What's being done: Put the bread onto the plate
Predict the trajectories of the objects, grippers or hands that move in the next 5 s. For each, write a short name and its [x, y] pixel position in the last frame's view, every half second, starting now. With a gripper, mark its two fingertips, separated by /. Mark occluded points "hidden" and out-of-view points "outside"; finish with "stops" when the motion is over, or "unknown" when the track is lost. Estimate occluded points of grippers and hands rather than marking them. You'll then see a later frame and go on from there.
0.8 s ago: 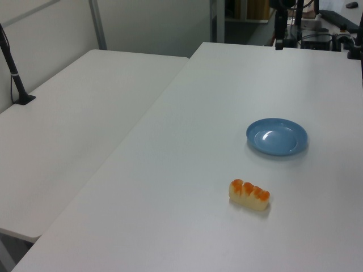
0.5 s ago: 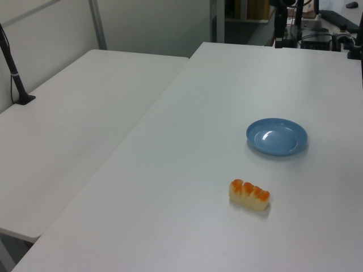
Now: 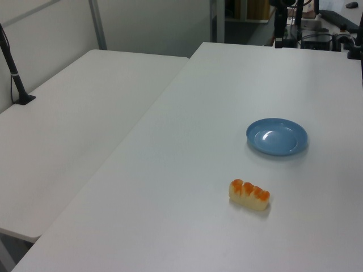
bread loaf with orange top: [249, 195] [249, 195] [249, 195] [249, 195] [249, 196] [247, 187] [247, 150] [259, 121] [274, 123] [274, 131] [273, 134]
gripper: [281, 35]/[279, 47] [277, 47]/[273, 60] [261, 101]/[252, 118] [258, 160]/[247, 181] [256, 184]/[246, 206] [251, 197]/[248, 204] [248, 146]/[247, 151] [266, 110]/[266, 114] [276, 125]/[275, 129] [276, 130]/[274, 139] [274, 113]/[270, 129]

